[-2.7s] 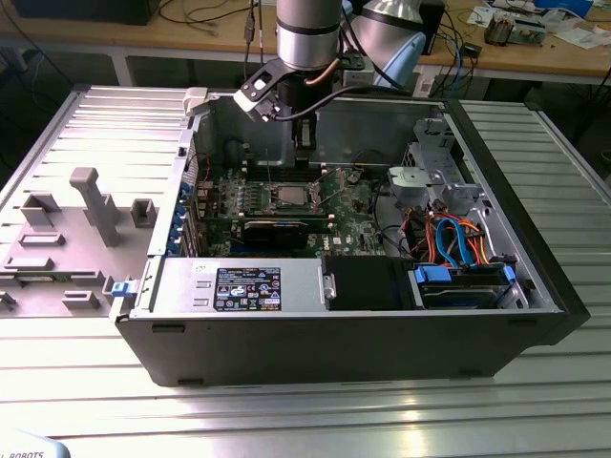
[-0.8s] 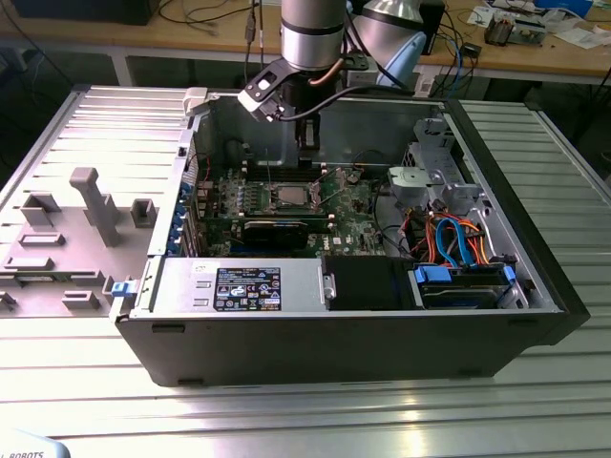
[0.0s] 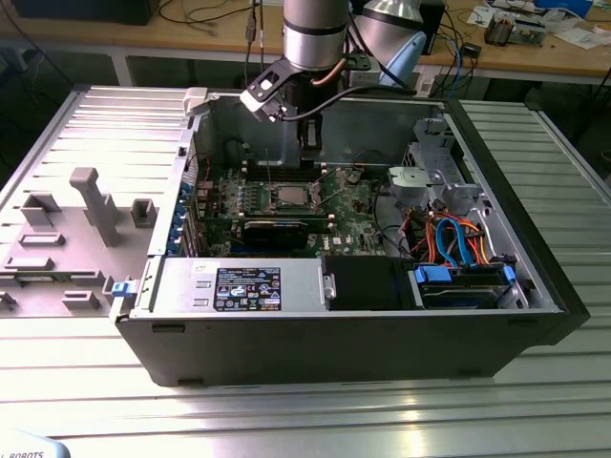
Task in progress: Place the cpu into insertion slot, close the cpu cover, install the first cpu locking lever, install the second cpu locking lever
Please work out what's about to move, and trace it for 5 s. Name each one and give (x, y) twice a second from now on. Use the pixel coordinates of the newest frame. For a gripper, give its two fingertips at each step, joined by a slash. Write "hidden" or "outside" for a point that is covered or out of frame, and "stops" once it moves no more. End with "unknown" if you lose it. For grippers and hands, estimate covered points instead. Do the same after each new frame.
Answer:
gripper: (306, 168)/(306, 167) (307, 168)/(307, 167) (308, 168)/(308, 167) (310, 168)/(310, 167) (311, 168)/(311, 167) (313, 169)/(313, 169) (323, 170)/(323, 170) (338, 171)/(338, 171) (349, 172)/(349, 172) (353, 174)/(353, 174) (353, 178)/(353, 178)

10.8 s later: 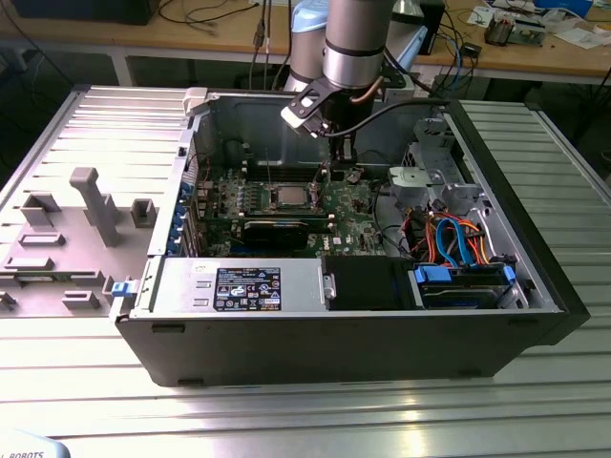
gripper: (336, 178)/(336, 178) (334, 178)/(334, 178) (333, 178)/(333, 178) (333, 178)/(333, 178) (332, 178)/(332, 178) (331, 178)/(331, 178) (329, 178)/(329, 178) (327, 178)/(327, 178) (325, 178)/(325, 177) (322, 178)/(322, 177) (318, 178)/(318, 177)

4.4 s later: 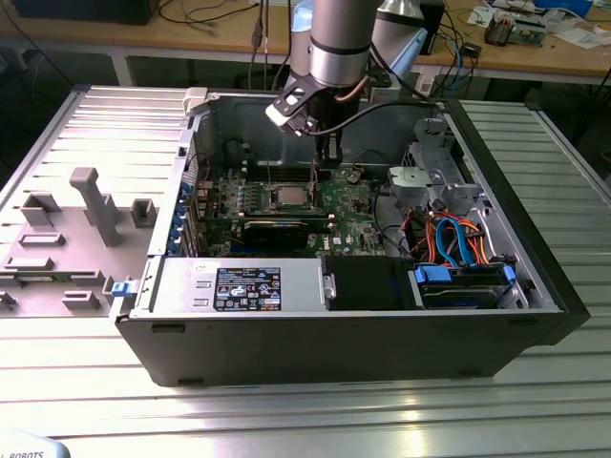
metal cpu socket cover: (313, 179) (311, 180) (307, 182) (295, 193) stops
gripper: (323, 178)/(323, 177) (319, 178)/(319, 177) (314, 179)/(314, 178) (313, 179)/(313, 179) (312, 180)/(312, 180) (305, 182)/(305, 182) (299, 183)/(299, 183) stops

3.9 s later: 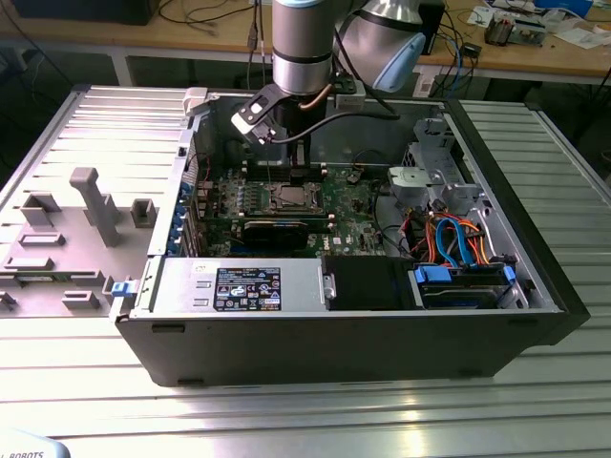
gripper: (296, 183)/(296, 183) (296, 183)/(296, 183) (296, 183)/(296, 183) (296, 179)/(296, 179) (297, 169)/(297, 169) stops

